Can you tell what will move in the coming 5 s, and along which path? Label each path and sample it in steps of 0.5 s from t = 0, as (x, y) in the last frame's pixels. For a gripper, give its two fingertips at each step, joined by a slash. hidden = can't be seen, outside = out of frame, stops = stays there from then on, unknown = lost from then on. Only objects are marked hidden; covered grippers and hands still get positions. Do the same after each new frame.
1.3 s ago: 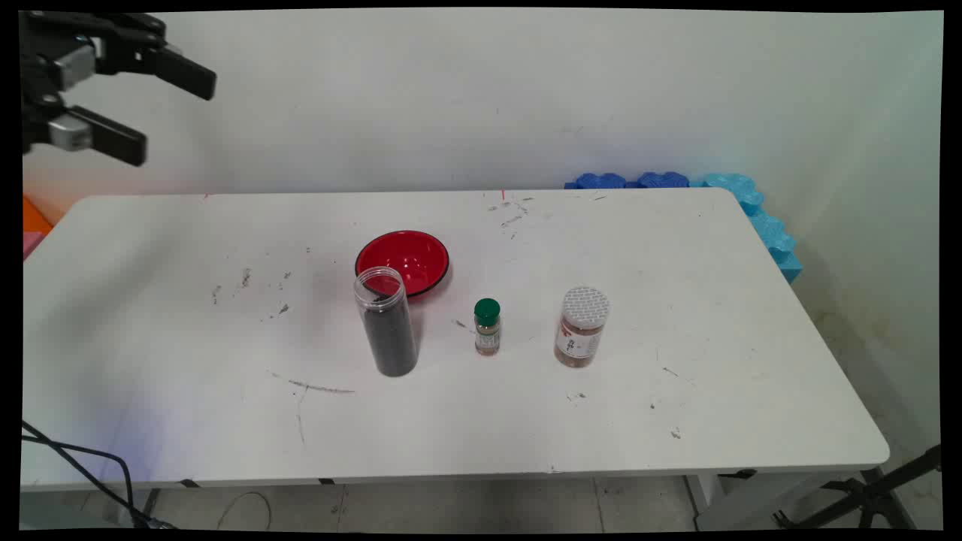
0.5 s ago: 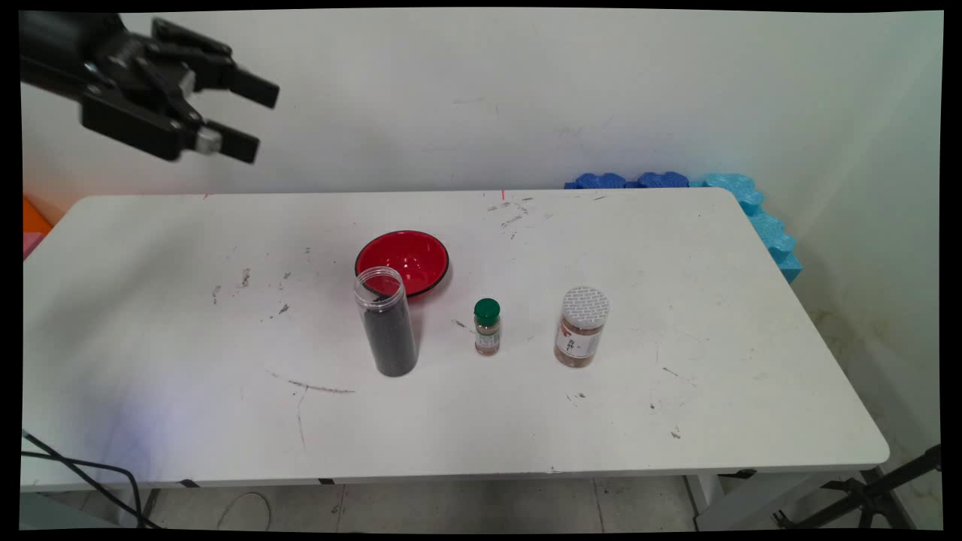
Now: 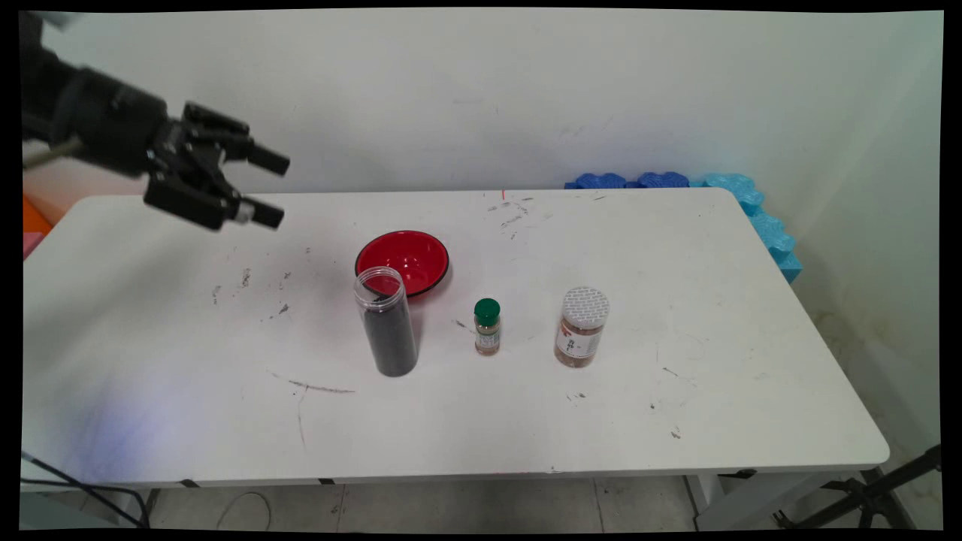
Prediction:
clear jar of black grains: (388, 322) (388, 322) (388, 322) (388, 322) (388, 322) (388, 322) (389, 319) (387, 315) (381, 300) (376, 273) (372, 236)
black two-finger gripper: (281, 219)/(287, 167) (294, 259)/(297, 206) (308, 298)/(307, 246) (323, 335)/(318, 283) (361, 341)/(353, 289) (384, 338)/(376, 291) (400, 334)/(391, 294) (400, 330)/(392, 294) (395, 316)/(387, 281) (390, 290)/(382, 257) (386, 253)/(378, 226)

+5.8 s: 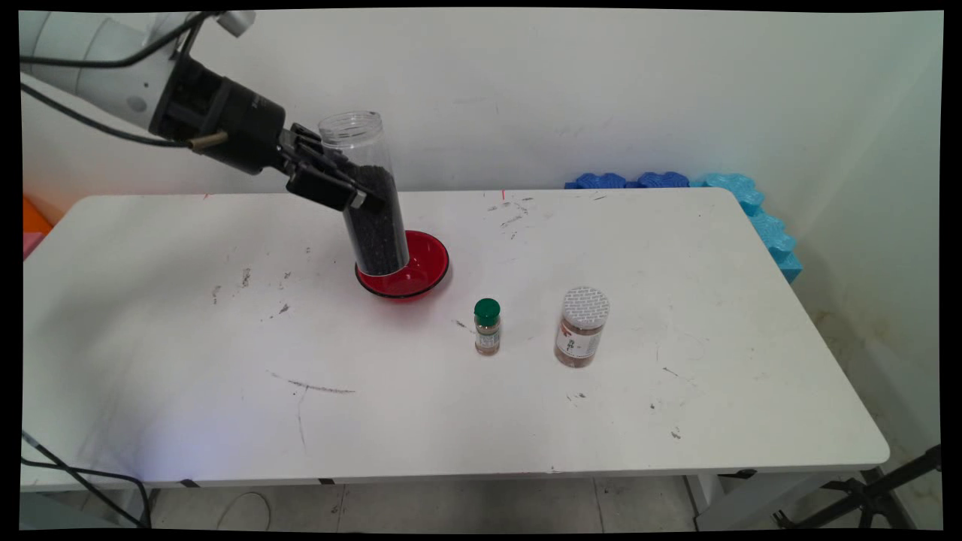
clear jar of black grains: (365, 192) (377, 190) (381, 200) (382, 215) (383, 231) (390, 246) (399, 260) (411, 268) (424, 269) (432, 267) (438, 264)
black two-finger gripper: (382, 206)/(374, 189) (395, 197)/(387, 190) (401, 202)/(390, 203) (403, 214)/(389, 220) (404, 227)/(388, 238) (408, 237)/(389, 252) (415, 246)/(392, 264) (428, 248)/(402, 271) (442, 246)/(415, 274) (448, 242)/(422, 272) (452, 239)/(426, 271)

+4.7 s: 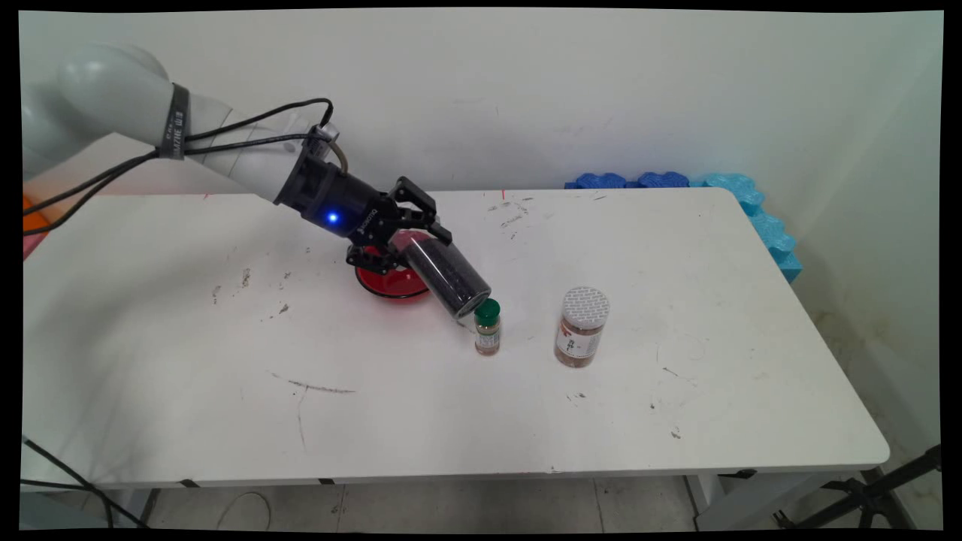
clear jar of black grains: (436, 266) (439, 263) (442, 260) (444, 257) (447, 253) (450, 249) (454, 244) (456, 240) (459, 236) (461, 229) (464, 221)
black two-finger gripper: (451, 240)/(425, 272) (453, 237)/(427, 270) (454, 233)/(430, 267) (454, 230)/(432, 265) (456, 225)/(435, 262) (457, 221)/(438, 258) (460, 216)/(442, 256) (462, 211)/(444, 253) (465, 207)/(448, 250) (467, 201)/(451, 246) (468, 194)/(454, 241)

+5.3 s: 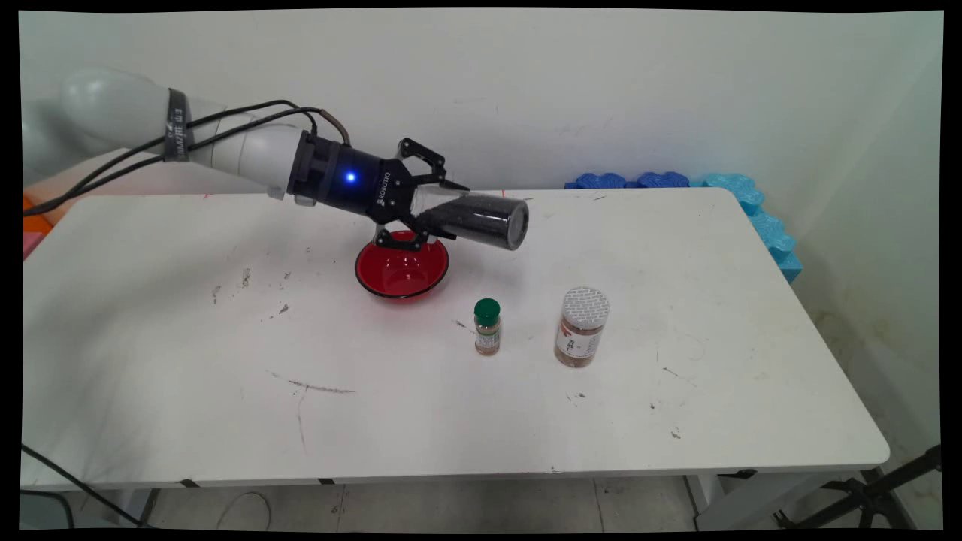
clear jar of black grains: (466, 216) (469, 204) (469, 198) (467, 194) (466, 191) (463, 194) (461, 195) (459, 195) (458, 195) (456, 197) (453, 201)
black two-finger gripper: (469, 189)/(455, 237) (470, 178)/(458, 226) (470, 174)/(460, 222) (468, 170)/(460, 219) (464, 168)/(458, 216) (463, 171)/(457, 218) (461, 174)/(455, 219) (459, 174)/(454, 219) (457, 173)/(454, 218) (454, 176)/(451, 221) (450, 178)/(448, 223)

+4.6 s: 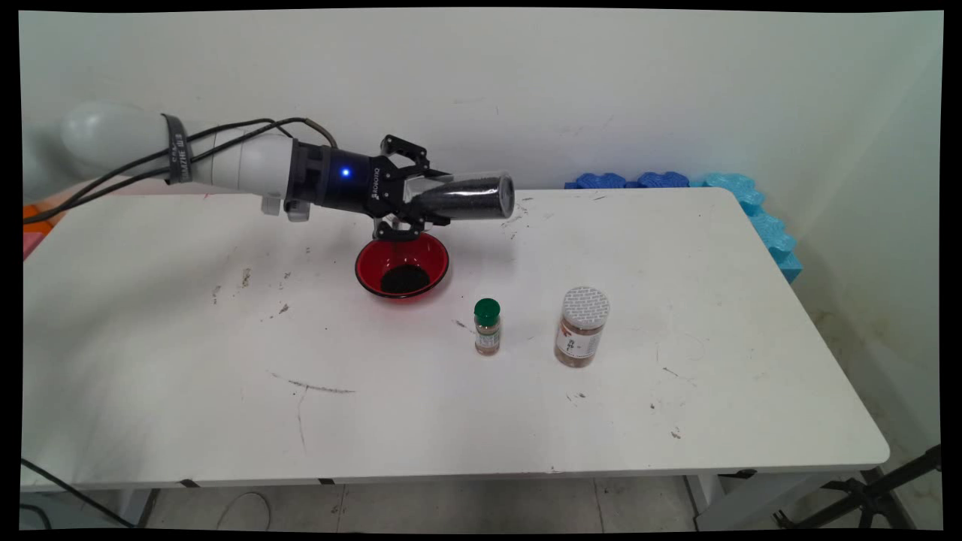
clear jar of black grains: (455, 198) (452, 202) (452, 204) (453, 206) (454, 207) (448, 218) (439, 230) (430, 232) (420, 227) (417, 208) (415, 184)
black two-finger gripper: (454, 176)/(449, 221) (449, 179)/(448, 224) (449, 183)/(449, 227) (449, 186)/(449, 229) (449, 188)/(449, 231) (448, 197)/(443, 240) (445, 208)/(431, 247) (440, 209)/(422, 243) (433, 205)/(413, 233) (433, 196)/(415, 213) (433, 180)/(421, 184)

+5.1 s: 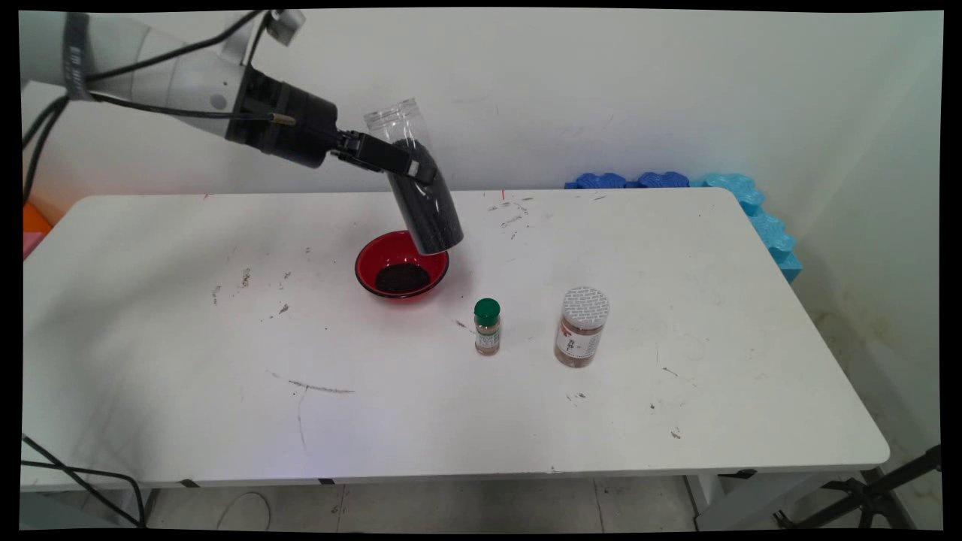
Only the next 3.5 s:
clear jar of black grains: (415, 177) (405, 185) (395, 200) (400, 231) (403, 269) (404, 293) (406, 315) (406, 323)
black two-finger gripper: (433, 176)/(422, 176) (424, 196)/(415, 181) (412, 218)/(404, 192) (415, 250)/(409, 222) (418, 287)/(412, 254) (419, 310)/(413, 276) (419, 330)/(413, 295) (419, 338)/(413, 302)

